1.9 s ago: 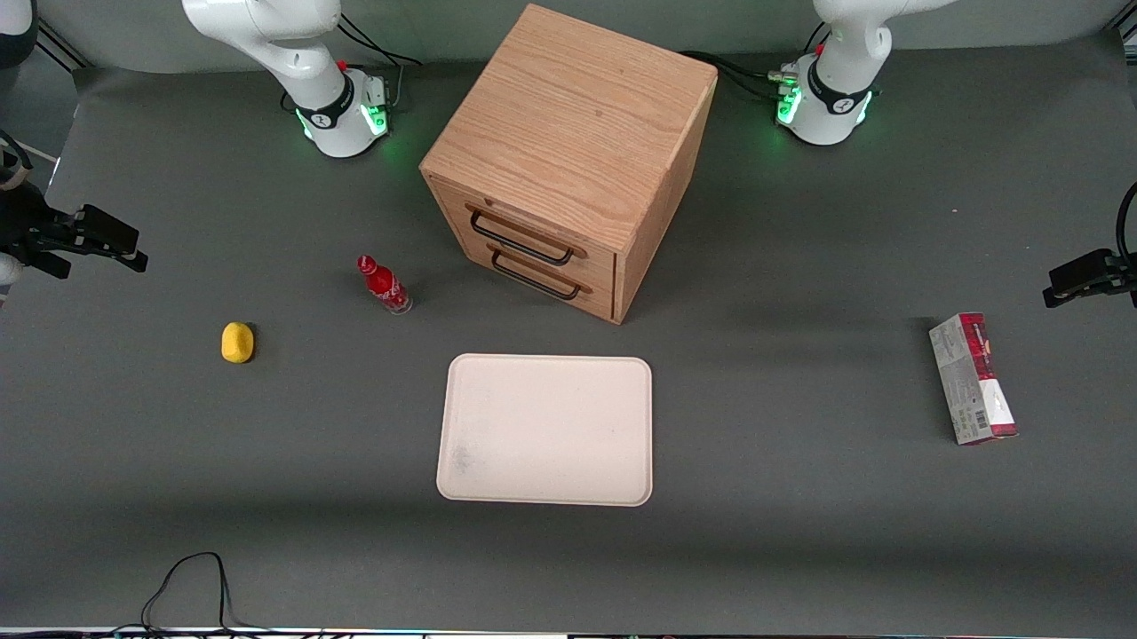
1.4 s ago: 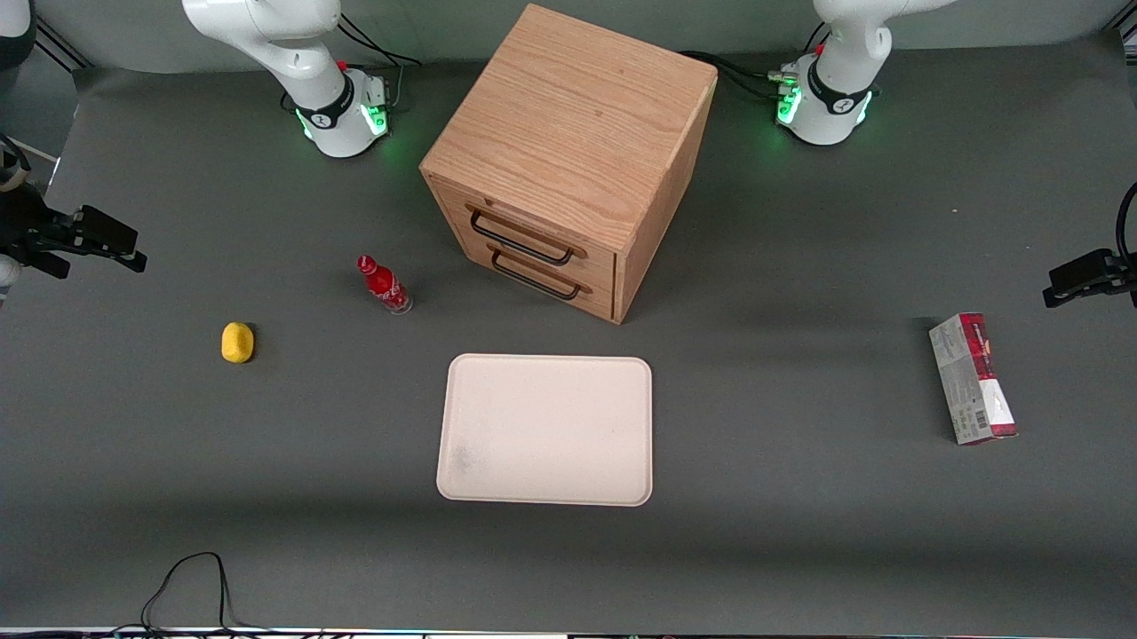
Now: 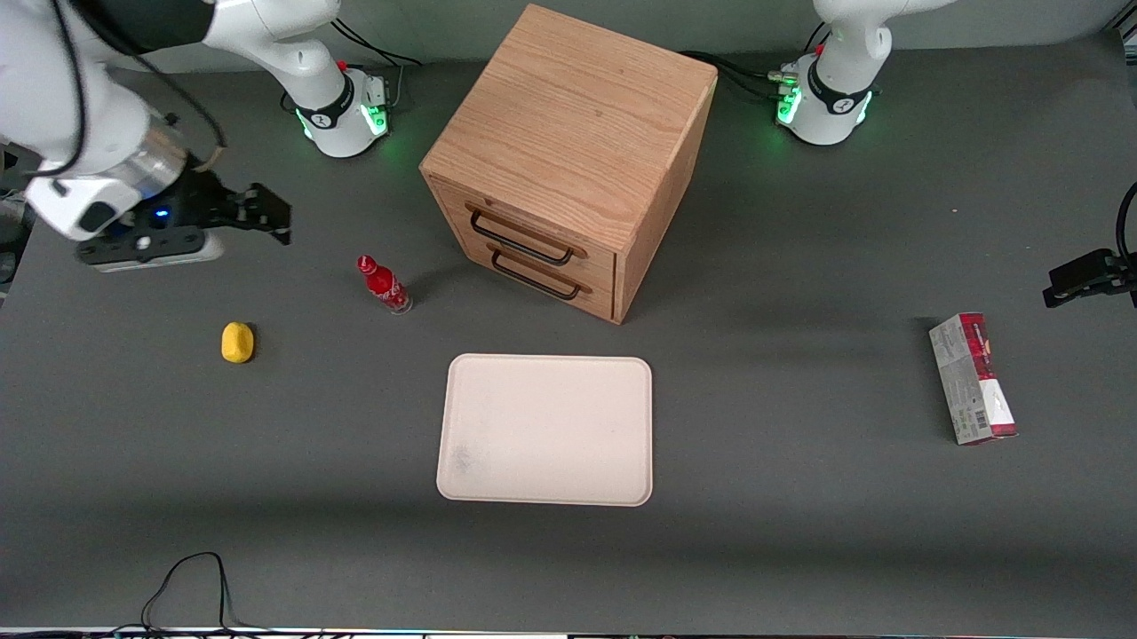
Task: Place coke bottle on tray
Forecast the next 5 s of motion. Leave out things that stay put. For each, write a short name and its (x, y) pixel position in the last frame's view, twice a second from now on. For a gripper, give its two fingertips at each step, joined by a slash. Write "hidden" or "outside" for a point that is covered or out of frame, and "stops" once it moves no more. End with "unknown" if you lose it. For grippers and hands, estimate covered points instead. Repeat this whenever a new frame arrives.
red coke bottle: (384, 286) (384, 286) (384, 286) (384, 286) (384, 286) (384, 286) (384, 286) (384, 287) (383, 287) (337, 247) (304, 225)
gripper: (219, 248)/(285, 239) (266, 211)/(330, 200) (274, 178)/(336, 167) (295, 208)/(353, 197) (326, 248)/(377, 241) (339, 269)/(387, 265) (342, 273)/(390, 270) (359, 274)/(381, 273) (360, 275)/(377, 274) (307, 231)/(327, 229) (263, 196)/(286, 195)

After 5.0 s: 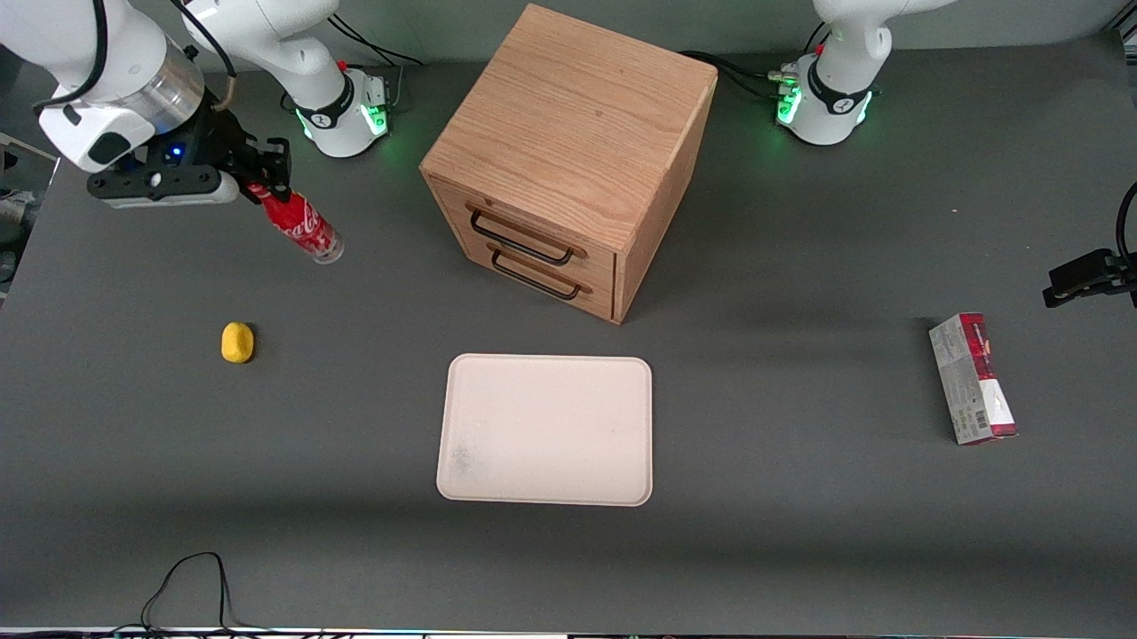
red coke bottle: (302, 224) (338, 315) (396, 377) (419, 399) (447, 439) (457, 446) stops
gripper: (263, 199)/(286, 197) (302, 297)/(327, 296) (362, 359)/(386, 357) (390, 386)/(413, 383) (419, 429)/(439, 427) (435, 438)/(454, 437) (437, 441)/(459, 440) (417, 441)/(472, 441) (354, 371)/(422, 369) (220, 288)/(295, 285) (117, 228)/(188, 227)

